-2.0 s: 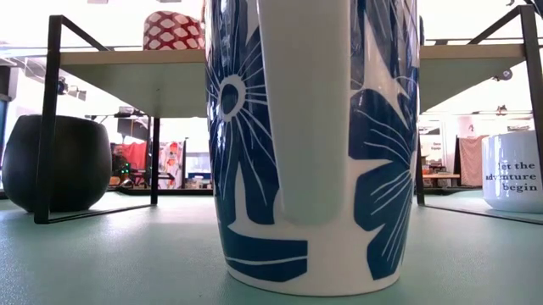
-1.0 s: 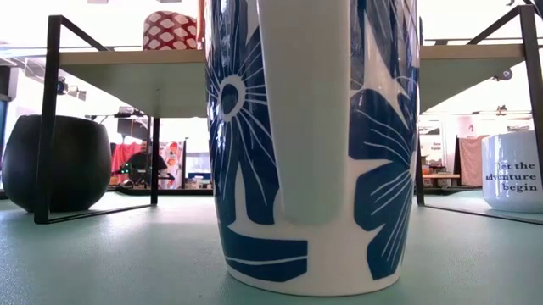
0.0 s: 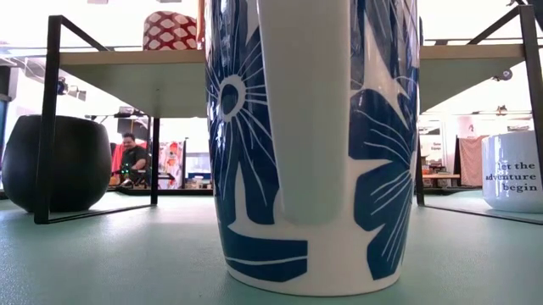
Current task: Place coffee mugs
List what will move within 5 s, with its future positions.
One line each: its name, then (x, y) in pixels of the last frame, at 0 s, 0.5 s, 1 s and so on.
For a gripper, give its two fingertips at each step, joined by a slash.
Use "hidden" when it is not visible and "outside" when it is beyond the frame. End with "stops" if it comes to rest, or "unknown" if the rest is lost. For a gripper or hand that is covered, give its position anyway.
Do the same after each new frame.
orange-brown mug: (229, 19) (228, 19) (228, 19) (228, 19) (229, 21) (232, 27) stops

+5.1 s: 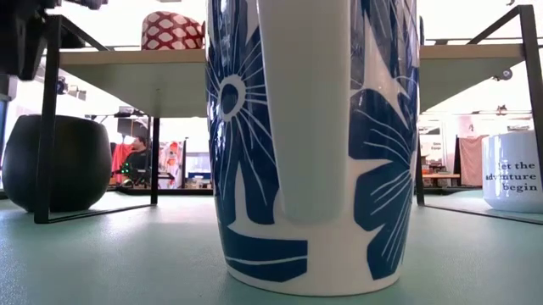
black mug: (56, 164) (56, 164) (57, 163) (46, 157) (24, 106) (0, 44) hidden hidden hidden (132, 0) (128, 1)
left gripper: (27, 80)/(0, 78) (36, 108)/(0, 106) (40, 128)/(21, 127) (20, 131)/(5, 133) outside outside outside outside outside outside outside

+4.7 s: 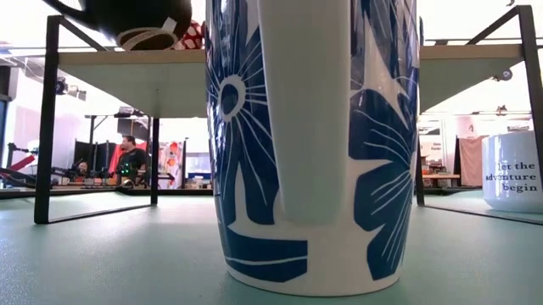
black mug: (132, 0) (126, 2) (121, 4) (122, 5) (126, 6) (131, 7) (141, 8) (148, 8) stops

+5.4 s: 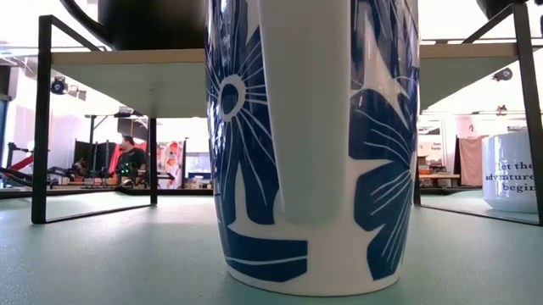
white mug with black lettering: (519, 171) (519, 171) (525, 171) hidden hidden hidden hidden (448, 0) (445, 0) (445, 0) (449, 2)
right gripper: outside (538, 90)/(541, 94) (539, 136)/(541, 139) outside outside outside outside outside outside outside outside

